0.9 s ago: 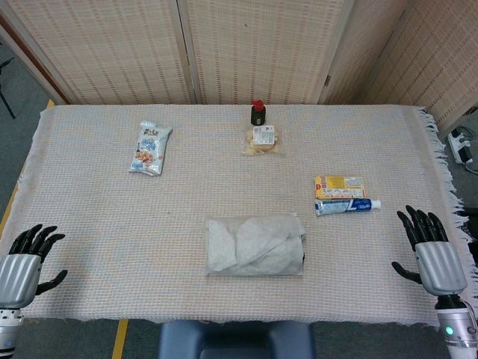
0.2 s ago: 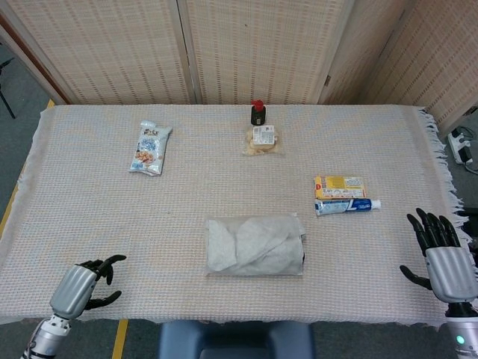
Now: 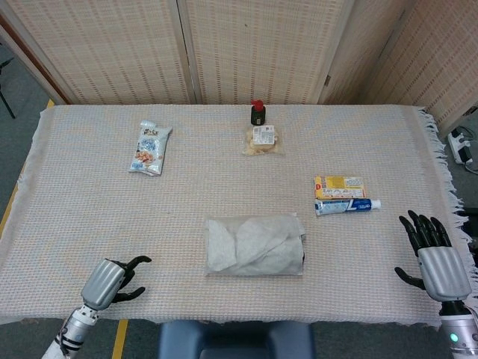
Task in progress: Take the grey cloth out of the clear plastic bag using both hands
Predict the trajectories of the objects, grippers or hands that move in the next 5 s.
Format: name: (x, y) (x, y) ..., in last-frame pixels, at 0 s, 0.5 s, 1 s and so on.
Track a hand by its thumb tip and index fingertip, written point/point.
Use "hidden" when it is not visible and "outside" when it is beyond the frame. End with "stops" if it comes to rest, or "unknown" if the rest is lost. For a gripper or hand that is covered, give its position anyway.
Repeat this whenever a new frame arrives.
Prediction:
clear plastic bag: (254, 245) (254, 245) (254, 245) (254, 245) (253, 246) (252, 248) (251, 248) (249, 248) (247, 246) (219, 238) (173, 217)
grey cloth: (255, 246) (255, 246) (255, 246) (255, 246) (255, 247) (254, 248) (252, 248) (251, 248) (249, 247) (262, 247) (298, 241)
left robot hand: (144, 289)/(151, 260) (175, 283)/(177, 267) (200, 280)/(204, 266) (208, 277)/(211, 265) (208, 274)/(209, 270) (208, 275)/(208, 271) (205, 273)/(206, 269) (204, 271)/(205, 266) (200, 266)/(201, 261) (169, 246)/(170, 242) (124, 232)/(124, 227)
right robot hand: (396, 268)/(400, 217) (396, 266)/(400, 214) (398, 264)/(403, 212) (400, 263)/(406, 211) (393, 261)/(397, 215) (360, 252)/(356, 230) (322, 246)/(318, 230) (299, 242)/(297, 231) (297, 239)/(296, 235) (325, 235)/(325, 230) (363, 218)/(364, 213)

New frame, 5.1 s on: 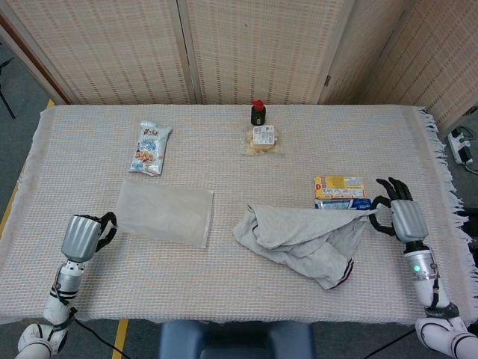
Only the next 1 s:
left robot hand: (115, 229)/(115, 224) (119, 235)/(119, 222) (125, 247)/(116, 209)
right robot hand: (370, 215)/(372, 209) (375, 216)/(373, 200) (394, 237)/(403, 186)

